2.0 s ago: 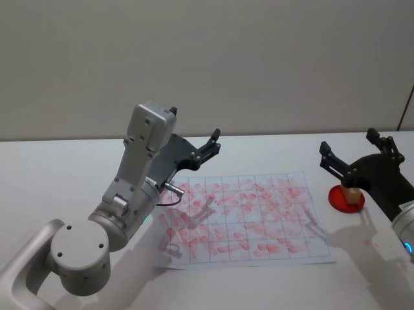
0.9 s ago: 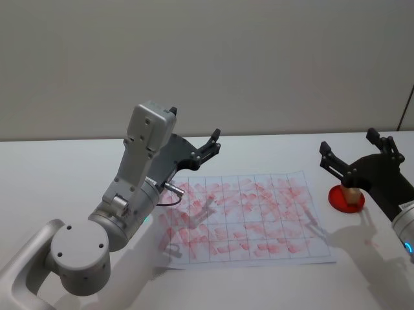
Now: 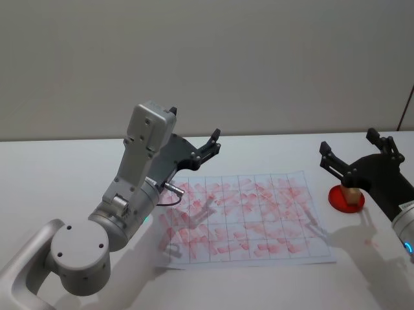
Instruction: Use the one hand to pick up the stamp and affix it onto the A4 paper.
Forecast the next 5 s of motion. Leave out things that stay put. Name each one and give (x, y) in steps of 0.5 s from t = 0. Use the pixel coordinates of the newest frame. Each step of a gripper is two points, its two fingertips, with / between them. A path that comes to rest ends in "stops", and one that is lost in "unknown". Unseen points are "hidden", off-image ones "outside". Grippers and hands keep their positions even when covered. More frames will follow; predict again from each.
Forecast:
robot's right gripper: (323, 148)/(367, 135) (323, 148)/(367, 135) (323, 148)/(367, 135) (323, 148)/(367, 135) (323, 148)/(367, 135) (323, 154)/(368, 142) (340, 172)/(387, 164) (361, 179)/(407, 176) (352, 174)/(393, 171) (333, 178)/(370, 175) (315, 180)/(351, 176)

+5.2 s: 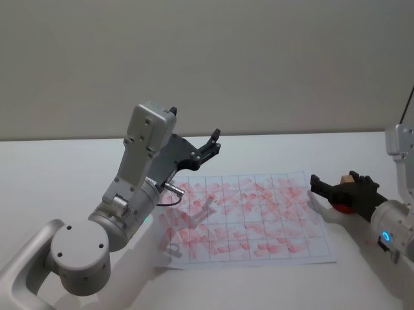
wooden stamp: (351, 191) (351, 191) (349, 189) (347, 188) (344, 186) (333, 160) (304, 161) (272, 171) (246, 183) (246, 204) (249, 209)
robot's right gripper: (312, 180)/(348, 176) (315, 181)/(351, 177) (320, 181)/(349, 178) (329, 181)/(341, 179) (331, 178)/(340, 176) (321, 148)/(329, 145) (288, 131)/(295, 127) (249, 148)/(255, 144) (233, 176)/(239, 172) (233, 197)/(239, 192) (237, 209)/(242, 204)

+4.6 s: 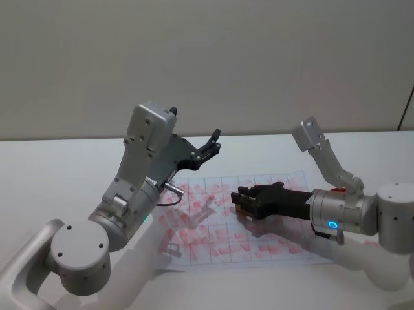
wooden stamp: (246, 206) (250, 210) (256, 206) (264, 185) (281, 174) (320, 175) (339, 177) (354, 179) (351, 182) (347, 186) (344, 189)
gridded A4 paper with red marks: (241, 222) (243, 228) (250, 223) (252, 219) stops
robot's right gripper: (234, 199)/(239, 195) (238, 210)/(243, 206) (243, 204)/(249, 198) (248, 181)/(254, 175) (265, 167)/(272, 160) (305, 166)/(313, 161) (340, 166)/(348, 162) (341, 169)/(349, 166) (332, 175)/(340, 172) (326, 179)/(338, 174) (318, 182)/(344, 172)

